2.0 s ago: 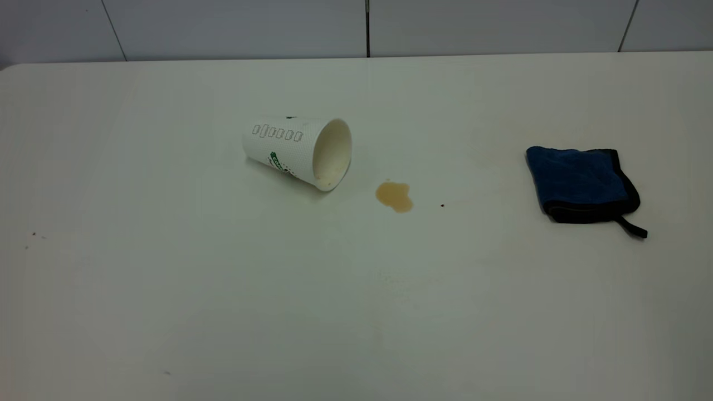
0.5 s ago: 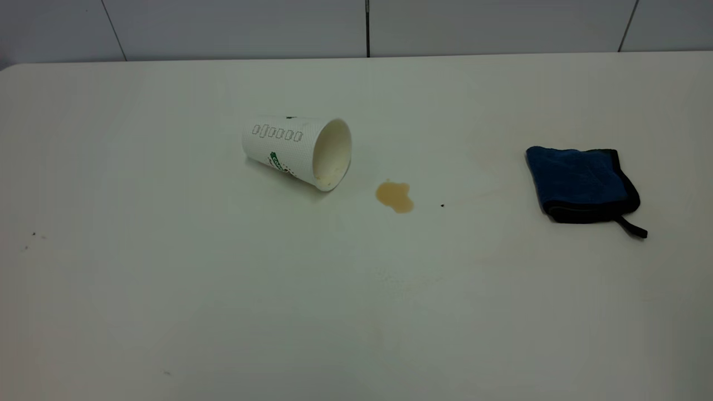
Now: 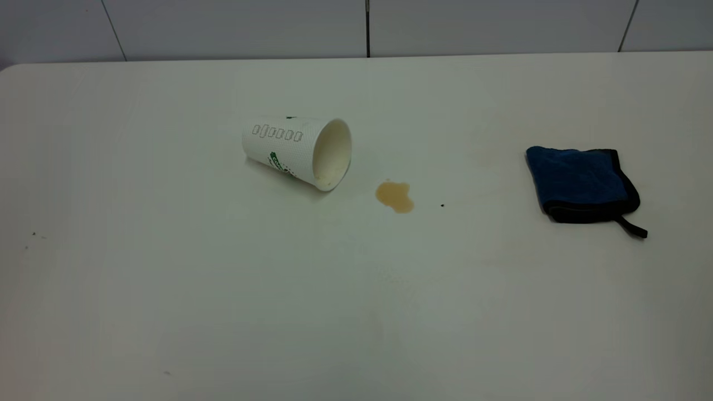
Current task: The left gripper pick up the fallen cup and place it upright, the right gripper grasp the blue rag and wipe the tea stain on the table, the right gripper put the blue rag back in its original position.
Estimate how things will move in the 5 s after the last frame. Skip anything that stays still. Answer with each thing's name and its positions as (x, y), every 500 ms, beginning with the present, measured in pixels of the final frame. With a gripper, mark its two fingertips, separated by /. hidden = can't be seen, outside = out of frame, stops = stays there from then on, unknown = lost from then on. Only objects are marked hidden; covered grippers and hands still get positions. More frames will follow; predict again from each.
white paper cup: (299, 151) (299, 151) (299, 151) (299, 151) (299, 151) (299, 151) (295, 151) (287, 151) (273, 110) (268, 101) (278, 135)
robot's left gripper: outside outside (205, 62)/(251, 87) (298, 65)/(340, 95) (327, 82)/(363, 116) (315, 103)/(348, 137) (289, 108)/(323, 140) (283, 127)/(302, 145) (267, 59)/(268, 59) (239, 89)/(240, 89) (255, 128)/(255, 128)

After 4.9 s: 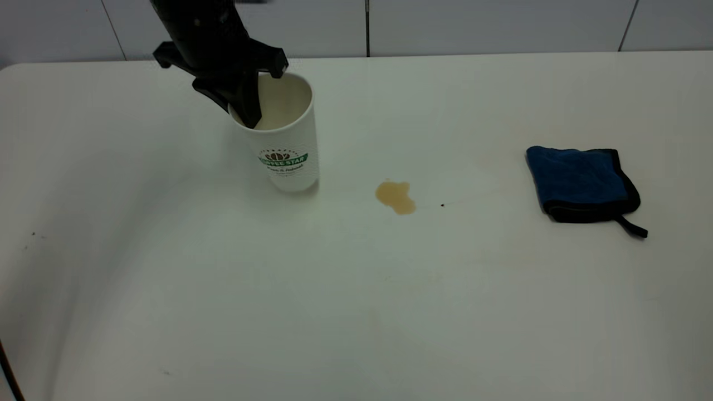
white paper cup: (277, 130) (281, 149) (286, 147) stops
robot's left gripper: (253, 120)/(254, 120) (256, 139)/(259, 140) (247, 112)/(283, 114) outside outside outside outside outside outside stops

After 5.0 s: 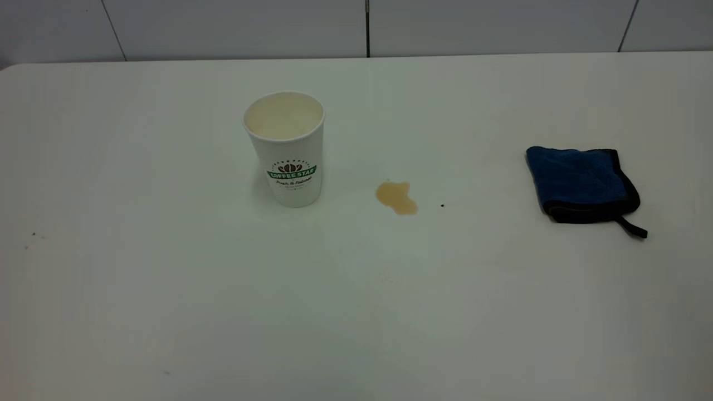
blue rag with black trim: (583, 185) (583, 185) (583, 185) (583, 185) (582, 186) (558, 184) (456, 182) (415, 186) (445, 178) (426, 213) (494, 214)
robot's right gripper: outside outside (620, 87)/(674, 87) (581, 134)/(624, 128) (562, 167)/(599, 160) (566, 173)/(571, 172) (430, 144)/(433, 143) (387, 212)/(389, 211) (469, 189)/(472, 187) (399, 182)/(402, 181) (471, 210)/(474, 210)

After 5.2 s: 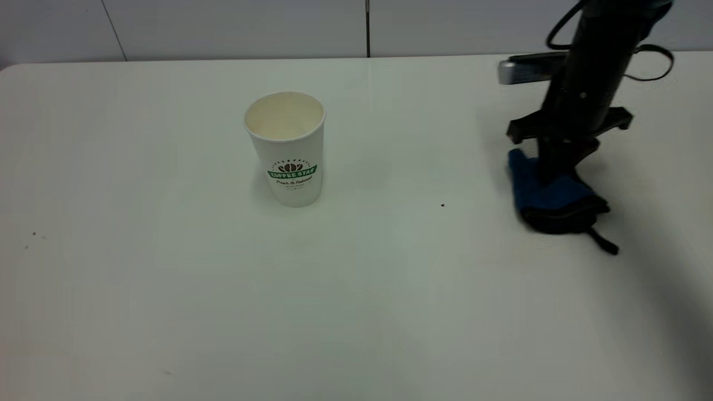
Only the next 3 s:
blue rag with black trim: (556, 195) (595, 173) stops
robot's right gripper: (546, 183)/(549, 183) (583, 150)/(611, 146) outside outside outside outside outside

